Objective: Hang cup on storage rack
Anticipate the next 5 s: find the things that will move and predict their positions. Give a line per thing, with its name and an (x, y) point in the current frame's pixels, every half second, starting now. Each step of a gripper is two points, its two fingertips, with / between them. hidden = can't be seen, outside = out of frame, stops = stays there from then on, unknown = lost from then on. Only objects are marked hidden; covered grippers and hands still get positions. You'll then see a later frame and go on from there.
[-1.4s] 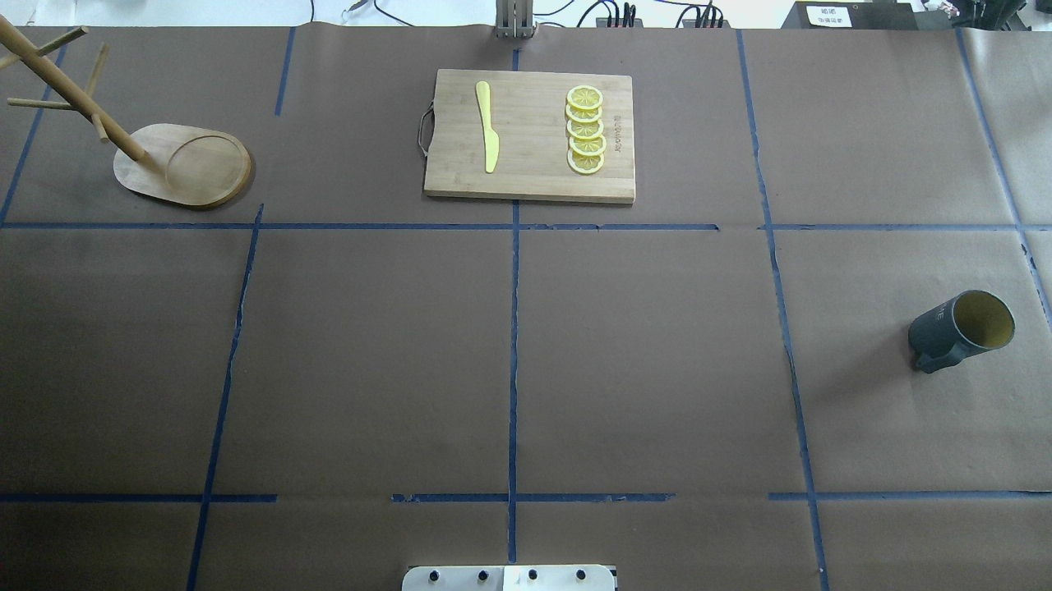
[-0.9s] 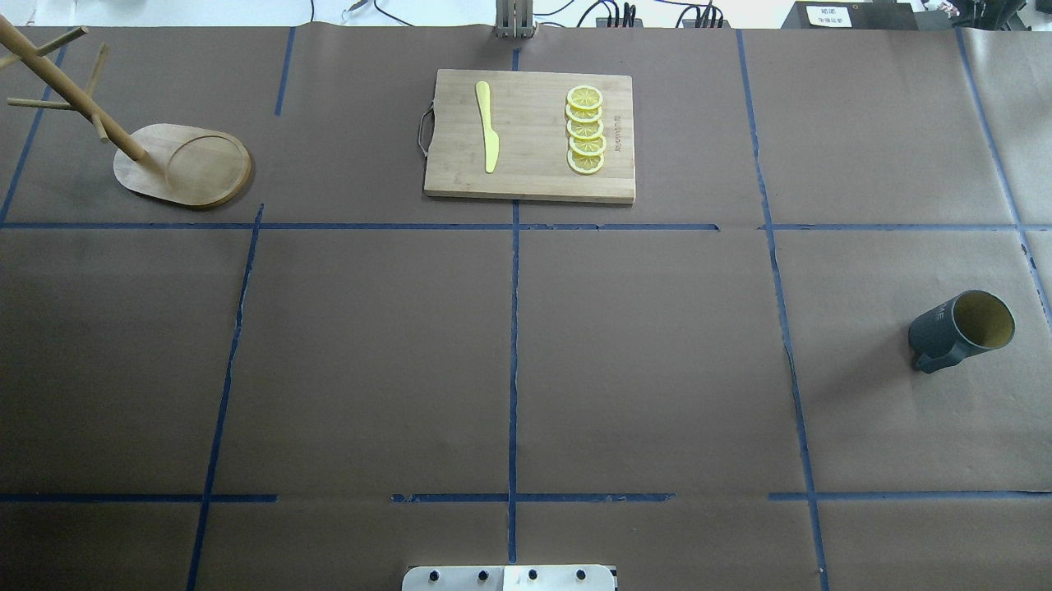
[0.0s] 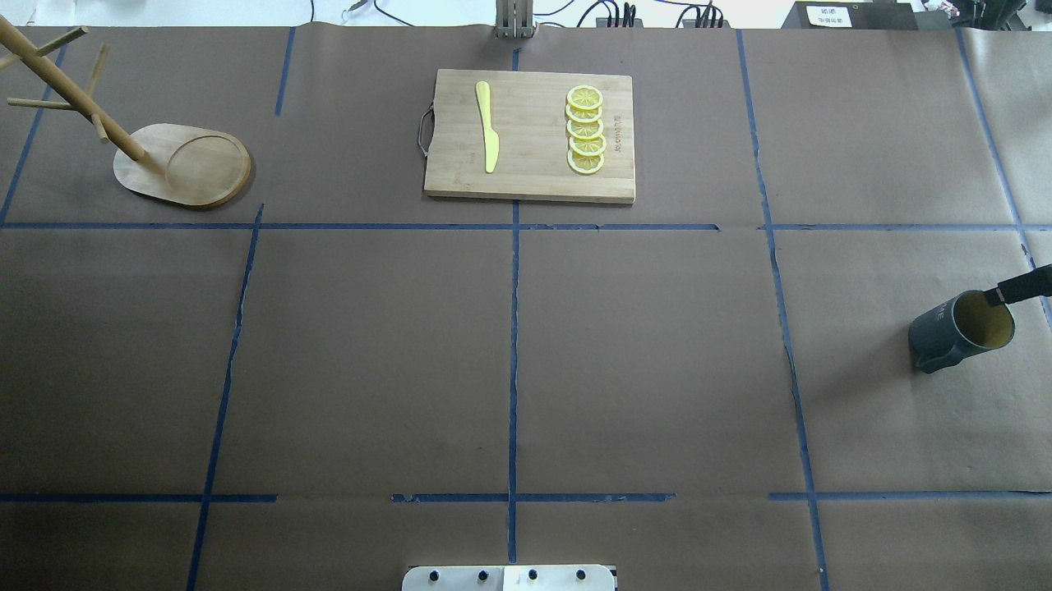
dark teal cup: (960, 330) (960, 332) (960, 333) (952, 331) (901, 309) (772, 312) (616, 323) (528, 332) (519, 339) stops
robot's right gripper: (983, 306)/(1037, 292) (970, 325)/(1023, 310) (966, 338)/(1010, 324) (977, 330)/(980, 329) (934, 306)/(936, 306) (773, 303)/(775, 303) (609, 318)/(612, 318) (550, 347)/(552, 347) (541, 349)/(546, 350) (511, 335)/(556, 344) (553, 293)/(623, 302)

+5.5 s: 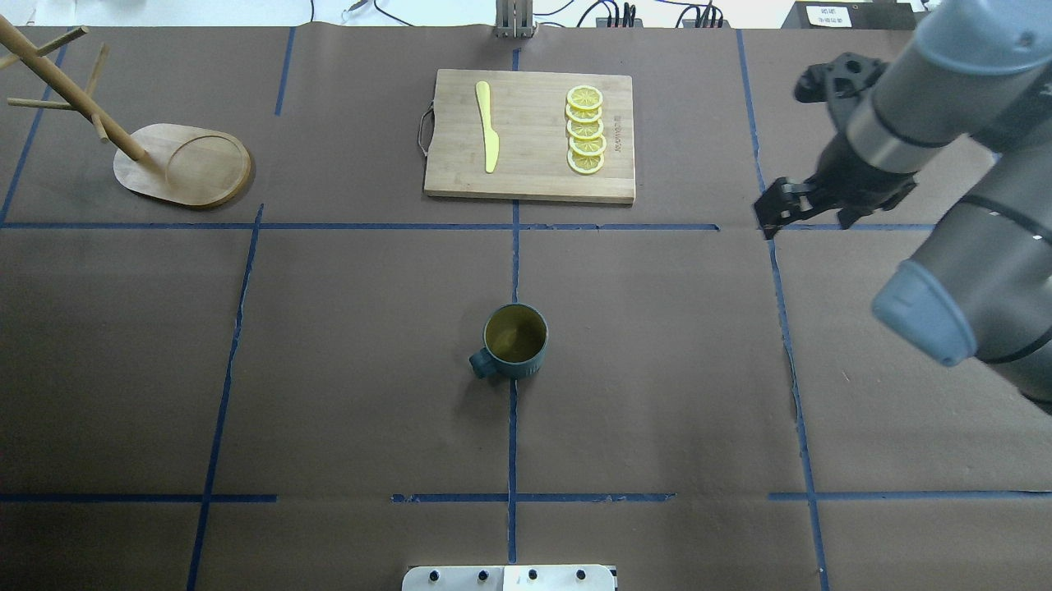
robot's left gripper: outside outside outside outside (48, 212)/(76, 257) (218, 246)/(245, 296) (379, 319)/(408, 372) (458, 359)/(490, 411) (483, 359)/(514, 409) (493, 364)/(511, 392) (501, 368)/(509, 380)
robot's right gripper: (768, 238)/(837, 229) (988, 262)/(1049, 243) outside outside outside stops

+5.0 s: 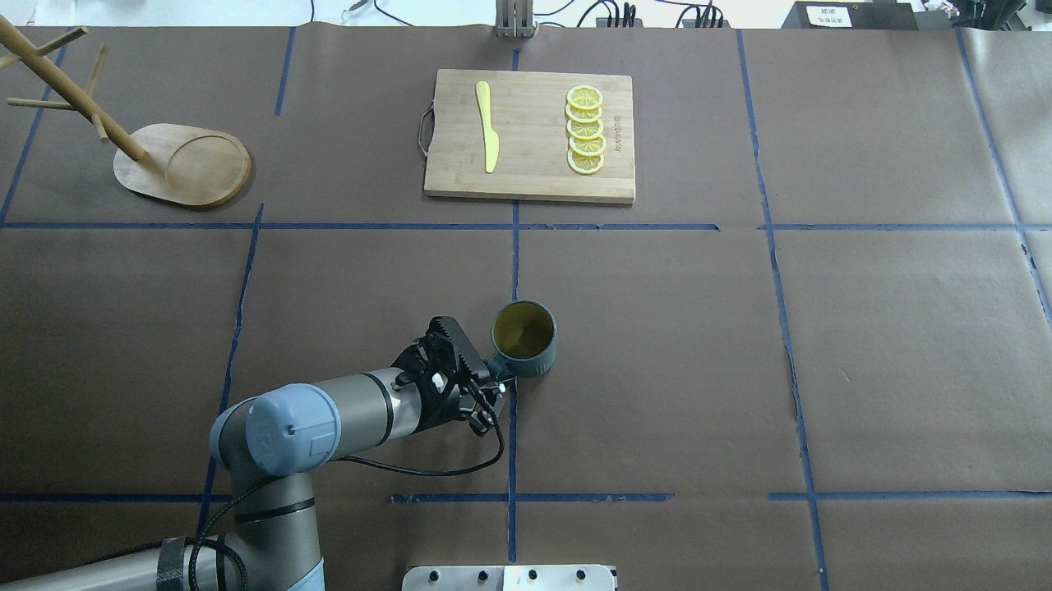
dark teal cup: (523, 338) (495, 281) (420, 186) (345, 91) (255, 19) (165, 13) (123, 22) (103, 29) (86, 38) (80, 49) (82, 52)
robot's left gripper: (501, 369)/(509, 380) (509, 332)/(519, 340) (482, 243)/(490, 239) (403, 117)/(400, 101) (241, 11)/outside (148, 0)/outside (116, 19)/(99, 4) (93, 33)/(76, 18) (79, 45)/(62, 31) (72, 58)/(56, 44) (84, 77)/(41, 42)

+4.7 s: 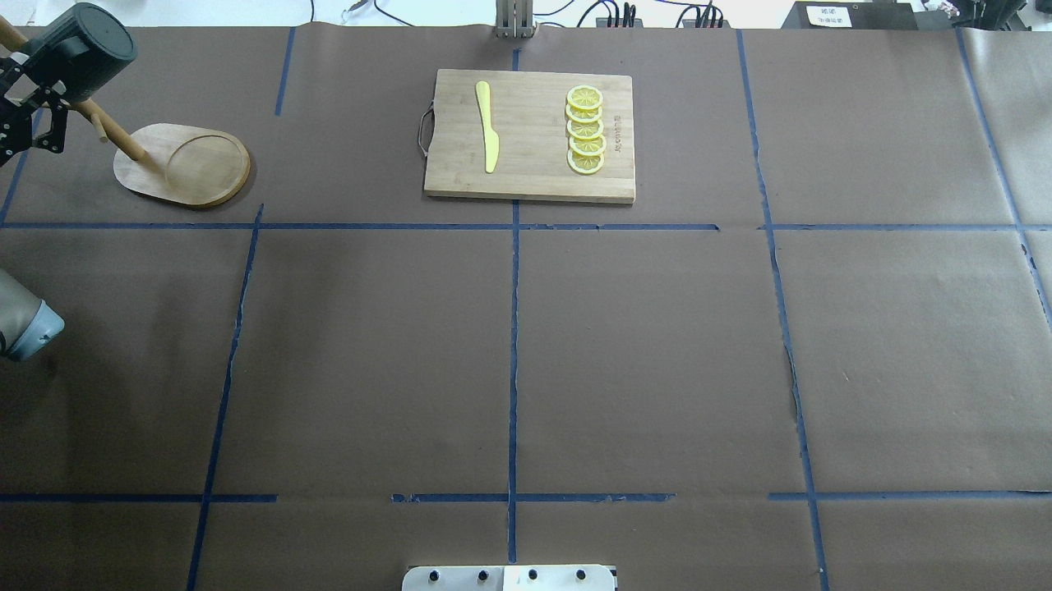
robot's left gripper: (74, 62)/(56, 48) (85, 89)/(25, 40) (57, 114)/outside (41, 161)/outside (41, 212)/(1, 182) outside outside outside outside outside outside

